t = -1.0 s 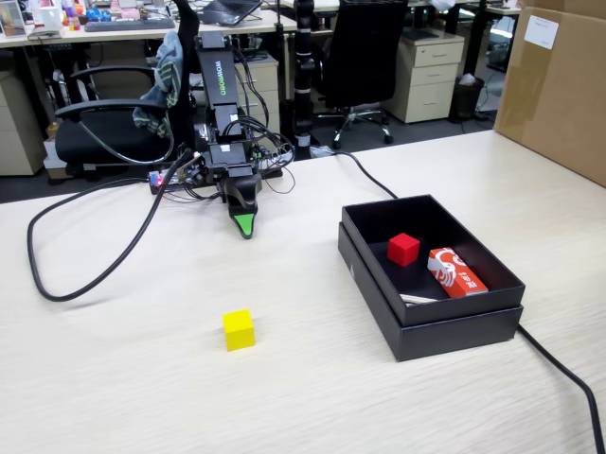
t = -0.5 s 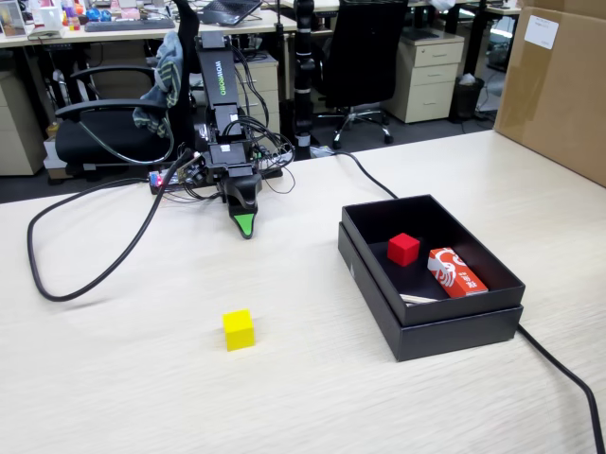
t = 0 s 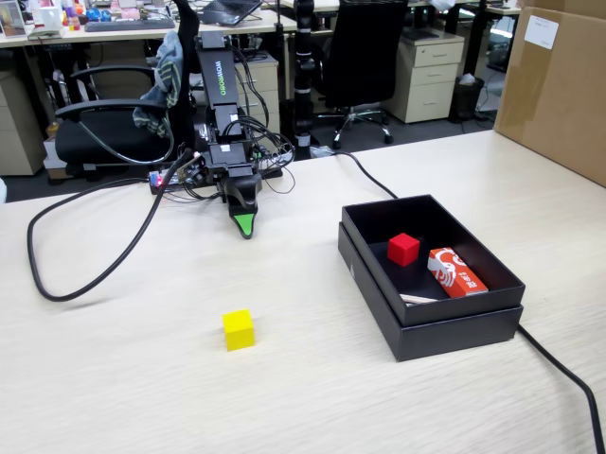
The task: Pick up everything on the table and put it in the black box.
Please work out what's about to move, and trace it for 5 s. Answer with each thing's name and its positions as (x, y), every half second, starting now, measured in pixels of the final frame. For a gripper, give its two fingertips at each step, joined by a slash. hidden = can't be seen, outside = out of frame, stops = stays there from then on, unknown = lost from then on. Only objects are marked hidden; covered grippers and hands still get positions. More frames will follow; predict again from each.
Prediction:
yellow cube: (239, 330) (239, 330) (239, 330) (239, 330) (239, 330) (239, 330) (239, 330) (238, 314) (237, 285) (343, 153) (399, 225)
robot gripper: (247, 237)/(250, 211) (247, 237)/(250, 211) (247, 237)/(250, 212) (244, 240)/(247, 224) (241, 264)/(242, 260) (238, 288)/(238, 296) (238, 313)/(237, 331) (238, 311)/(239, 332) (237, 285)/(237, 304) (339, 166)/(359, 160) (391, 233)/(415, 234)

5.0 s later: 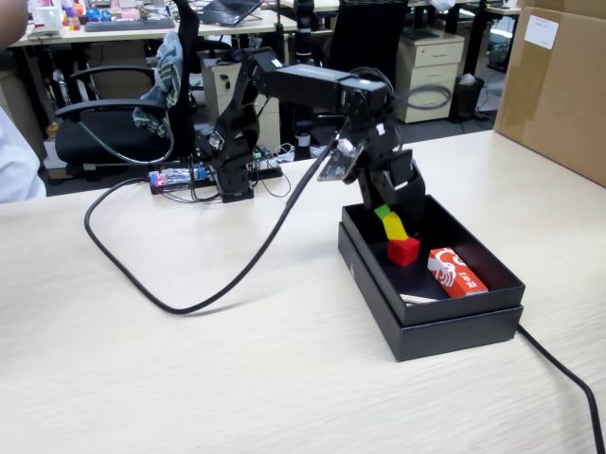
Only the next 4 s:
yellow cube: (399, 225) (389, 256) (392, 263) stops
robot gripper: (391, 233)/(415, 234) (382, 260)/(401, 268) (378, 253)/(414, 250) (337, 174)/(365, 144) (247, 187)/(255, 160) (244, 231)/(251, 210) (245, 235)/(254, 209) stops

